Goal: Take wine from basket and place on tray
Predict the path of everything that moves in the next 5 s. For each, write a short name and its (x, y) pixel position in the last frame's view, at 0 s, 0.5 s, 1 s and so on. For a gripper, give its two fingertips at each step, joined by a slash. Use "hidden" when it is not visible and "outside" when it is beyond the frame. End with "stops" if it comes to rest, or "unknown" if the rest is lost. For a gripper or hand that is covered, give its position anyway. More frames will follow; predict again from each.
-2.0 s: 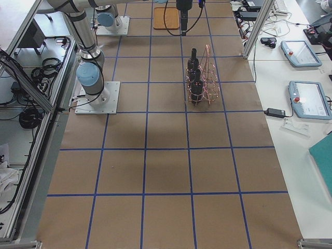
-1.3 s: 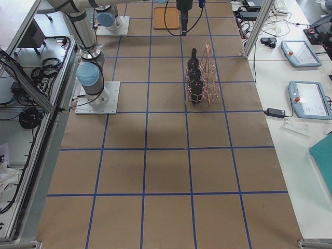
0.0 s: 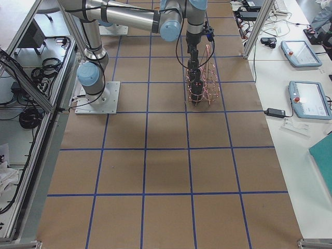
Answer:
dark wine bottle: (195, 77) (195, 77) (195, 77) (195, 77) (192, 72) (189, 65) (186, 59) (175, 55) (171, 48) (173, 38) (176, 34)
robot's right gripper: (189, 53)/(192, 64) (193, 58)/(196, 67) (197, 60)/(198, 68) (196, 63)/(197, 67) (196, 63)/(196, 67) (197, 55)/(198, 59) (192, 39)/(192, 43) (174, 38)/(174, 42) (169, 29)/(168, 33) (174, 22)/(173, 24) (179, 15)/(178, 18)

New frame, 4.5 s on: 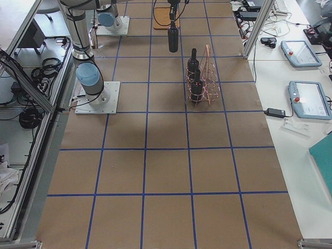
dark wine bottle: (173, 38) (176, 34) (178, 31) (179, 28) (179, 27) (178, 26) (176, 26) (175, 26) stops
robot's right gripper: (174, 21)/(173, 24) (179, 15)/(178, 18) (180, 14)/(178, 17) (180, 14)/(178, 17) (180, 13)/(178, 16) (178, 13)/(176, 16) (176, 14)/(174, 16) (173, 13)/(172, 16) (174, 13)/(172, 16) (180, 6)/(175, 14) (181, 7)/(178, 16)

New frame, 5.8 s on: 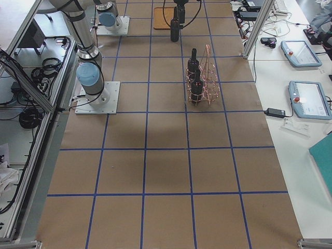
dark wine bottle: (175, 29) (175, 29) (175, 29) (175, 29) (175, 29) (175, 29) (175, 29) (176, 25) (177, 19) (174, 12) (171, 6)
robot's left gripper: outside outside/(173, 3) (175, 3)/(175, 9) (173, 9)/(172, 16) (174, 12)/(173, 17) (174, 13)/(173, 17) (174, 13)/(173, 17) (174, 13)/(174, 15) outside/(177, 2) outside outside

